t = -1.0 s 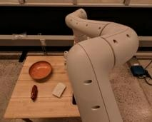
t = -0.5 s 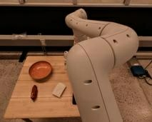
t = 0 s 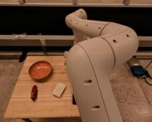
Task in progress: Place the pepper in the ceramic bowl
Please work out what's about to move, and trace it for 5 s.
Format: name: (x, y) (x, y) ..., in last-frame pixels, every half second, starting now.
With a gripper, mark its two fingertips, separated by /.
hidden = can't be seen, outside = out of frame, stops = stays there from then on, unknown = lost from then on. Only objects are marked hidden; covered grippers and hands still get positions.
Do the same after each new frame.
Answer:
robot's right gripper: (75, 49)/(90, 48) (75, 49)/(90, 48) (75, 49)/(90, 48) (75, 50)/(90, 48) (71, 58)/(88, 55) (63, 74)/(79, 69) (52, 84)/(68, 79) (51, 85)/(66, 81) (51, 85)/(66, 81) (41, 90)/(58, 84) (25, 95)/(44, 86)

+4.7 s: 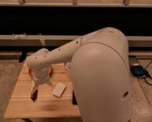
dark red pepper: (34, 93) (34, 93) (34, 93) (34, 93) (34, 93) (34, 93) (34, 93) (33, 93) (33, 89) (32, 82) (33, 75)
robot's right gripper: (34, 93)/(52, 86) (26, 93)/(44, 85) (25, 93)/(43, 86) (23, 96)/(41, 89) (23, 98)/(41, 91) (22, 100)/(40, 93) (23, 101)/(41, 94) (28, 99)/(37, 96) (32, 94)/(34, 93) (30, 87)/(31, 87) (32, 77)/(33, 77)

